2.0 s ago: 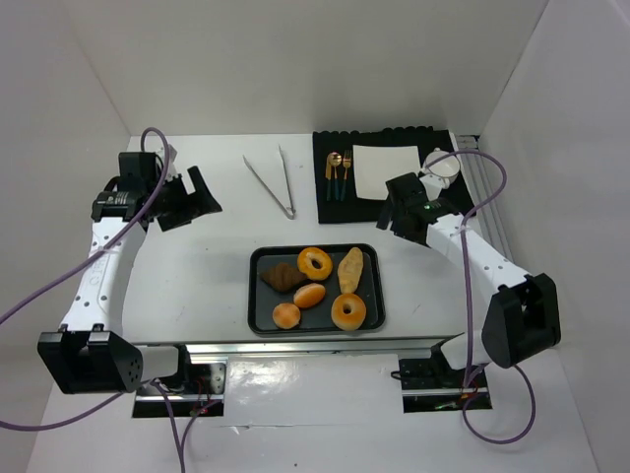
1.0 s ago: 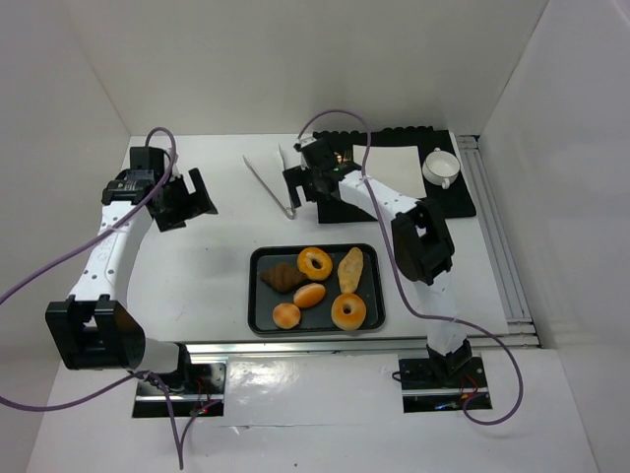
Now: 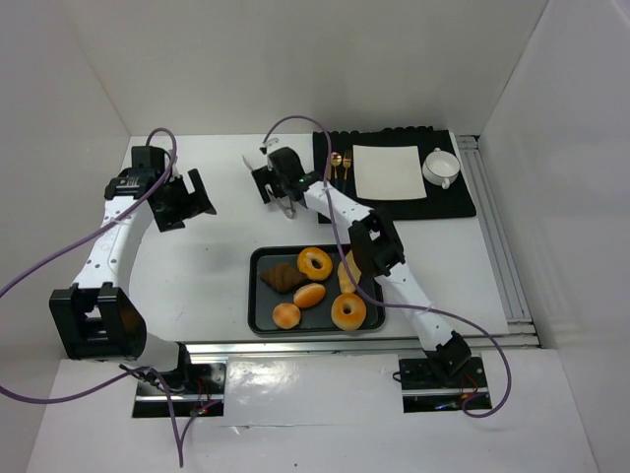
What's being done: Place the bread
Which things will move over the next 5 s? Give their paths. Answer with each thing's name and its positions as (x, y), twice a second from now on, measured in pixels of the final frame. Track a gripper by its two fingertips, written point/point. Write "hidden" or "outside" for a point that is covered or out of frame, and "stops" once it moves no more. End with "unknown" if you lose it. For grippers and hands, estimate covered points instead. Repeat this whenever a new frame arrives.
metal tongs: (277, 184) (287, 180) (338, 190) (359, 241) (366, 274) (367, 277) (365, 271) (367, 238) (389, 172) (396, 165) (406, 159)
long pale bread: (350, 270) (350, 270) (350, 270) (351, 270) (351, 270) (352, 269) (350, 263) (351, 224) (380, 160) hidden hidden
robot's right gripper: (264, 195)/(287, 184) (273, 181)/(279, 179) (335, 192)/(344, 191) (365, 266)/(382, 269) (360, 277)/(380, 281) (362, 280)/(382, 283) (359, 283)/(375, 284) (361, 244)/(373, 245) (383, 176)/(394, 178) (391, 174)/(401, 175) (396, 171)/(417, 175)

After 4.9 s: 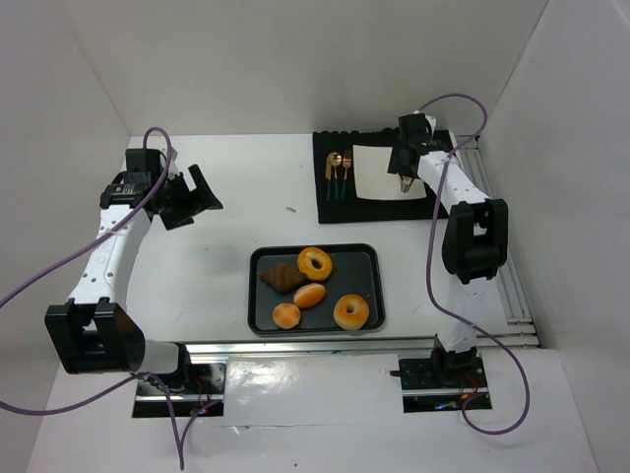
metal tongs: (408, 163) (398, 148) (348, 243) (354, 265) (350, 269) (359, 254) (392, 201) (387, 165) (386, 159) (391, 160) (364, 164)
glossy orange bagel: (315, 263) (315, 263) (315, 263) (315, 263) (315, 263) (325, 248) (364, 187) (368, 151) (371, 145) (380, 153) hidden
robot's right gripper: (397, 172)/(417, 176) (385, 151)/(404, 154) (343, 248)/(356, 246) (346, 269)/(361, 268) (345, 274)/(360, 274) (354, 261)/(363, 261) (395, 204)/(404, 206) (383, 167)/(390, 169) (385, 162)/(392, 164) (386, 161)/(401, 167) (370, 157)/(386, 160)

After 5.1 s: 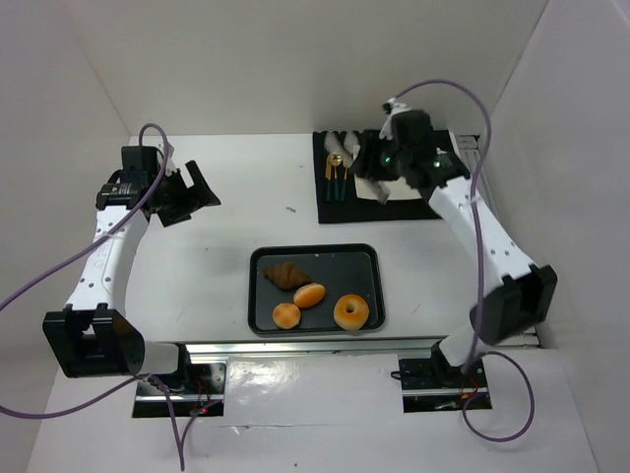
metal tongs: (358, 165) (320, 280) (311, 281) (306, 281) (332, 255) (398, 190) (397, 182) (391, 183) (356, 177) (307, 177) (280, 184)
brown croissant: (286, 275) (286, 275) (286, 275) (287, 275) (317, 247) (389, 176) (387, 171) (378, 175) hidden (377, 175) (377, 175)
robot's right gripper: (352, 170)/(368, 171) (318, 289)/(332, 279) (309, 291)/(327, 277) (310, 293)/(324, 278) (314, 276)/(326, 263) (387, 199)/(404, 197) (387, 191)/(403, 189) (379, 195)/(397, 193) (370, 186)/(391, 182) (292, 177)/(311, 172) (270, 183)/(295, 176)

